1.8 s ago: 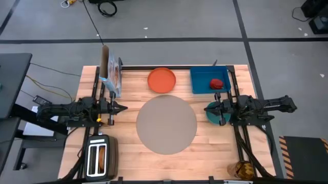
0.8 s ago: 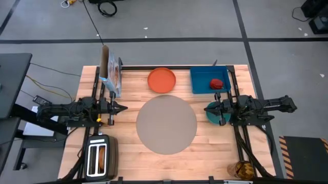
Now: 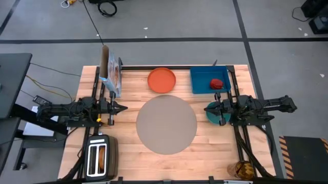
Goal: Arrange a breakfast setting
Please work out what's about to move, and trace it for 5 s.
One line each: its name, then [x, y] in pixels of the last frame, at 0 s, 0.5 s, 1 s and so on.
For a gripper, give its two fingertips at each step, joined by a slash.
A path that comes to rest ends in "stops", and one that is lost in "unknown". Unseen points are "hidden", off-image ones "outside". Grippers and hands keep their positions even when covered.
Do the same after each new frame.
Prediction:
orange plate: [161, 80] [161, 80] [161, 80] [161, 80] [161, 80] [161, 80] [161, 80] [162, 81] [163, 82] [152, 125] [156, 134]
robot's right gripper: [204, 109]/[204, 109] [204, 109]/[204, 109] [204, 108]/[204, 108] [208, 97]/[208, 96] [195, 100]/[196, 97] [167, 98]/[168, 92] [159, 97]/[161, 92] [161, 93]/[162, 90] [160, 95]/[160, 95] [163, 140]/[163, 139] [166, 147]/[166, 147]

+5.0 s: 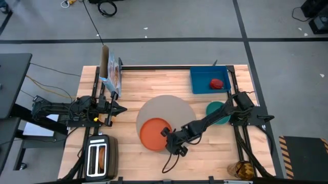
teal bowl: [218, 113] [218, 113] [218, 113] [218, 113] [204, 112] [183, 111] [176, 107] [174, 109] stops
robot's right gripper: [166, 147]/[166, 147] [172, 141]/[170, 136] [206, 122]/[209, 117] [207, 120]/[211, 117] [202, 122]/[202, 122] [185, 125]/[185, 124] [180, 119]/[180, 119] [178, 122]/[177, 121] [176, 122]/[175, 117] [191, 107]/[193, 98] [199, 98]/[207, 87]

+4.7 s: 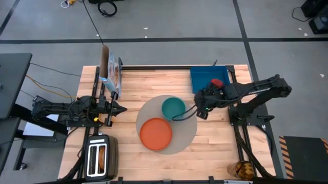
amber glass cup: [242, 170] [242, 170] [242, 170] [242, 170] [242, 170] [242, 170] [241, 170] [239, 170] [239, 171] [237, 172] [235, 174]
robot's right gripper: [196, 105]/[200, 95] [198, 94]/[206, 85] [203, 97]/[212, 87] [216, 139]/[224, 127] [244, 166]/[251, 153] [246, 171]/[251, 157] [248, 166]/[249, 156] [249, 163]/[250, 159] [249, 162]/[249, 161] [249, 159]/[249, 159] [249, 158]/[249, 158]

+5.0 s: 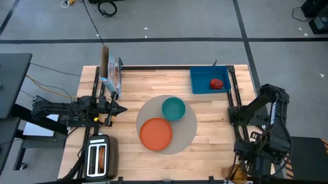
metal spoon: [238, 168] [237, 170] [238, 168] [225, 160] [208, 147] [193, 135] [191, 134] [188, 132] stops
robot's right gripper: [249, 158]/[249, 158] [251, 159]/[251, 159] [250, 158]/[250, 158] [250, 152]/[250, 152] [221, 134]/[221, 134] [198, 119]/[198, 119] [197, 120]/[197, 120] [196, 121]/[196, 121] [195, 119]/[195, 118] [193, 113]/[194, 111] [183, 132]/[185, 130]

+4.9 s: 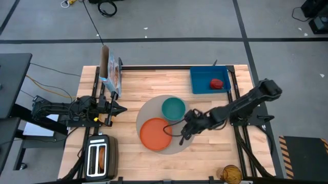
metal spoon: [186, 132] [186, 132] [187, 130] [189, 126] [192, 123] stops
robot's right gripper: [183, 128]/[185, 126] [184, 129]/[188, 129] [186, 126]/[190, 126] [189, 125]/[190, 125] [191, 119]/[191, 119] [190, 118]/[191, 118] [194, 114]/[197, 113] [202, 97]/[208, 95] [207, 93]/[219, 88] [209, 84]/[221, 82] [208, 85]/[220, 84]

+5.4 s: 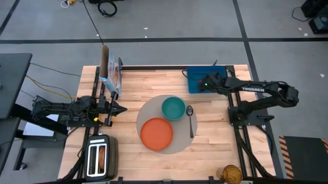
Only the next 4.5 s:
robot's right gripper: [202, 84]/[214, 82] [196, 87]/[207, 83] [199, 86]/[209, 80] [198, 84]/[204, 76] [201, 87]/[207, 78] [203, 88]/[209, 80] [203, 89]/[207, 79] [192, 85]/[199, 78] [193, 80]/[203, 77] [201, 86]/[212, 87]

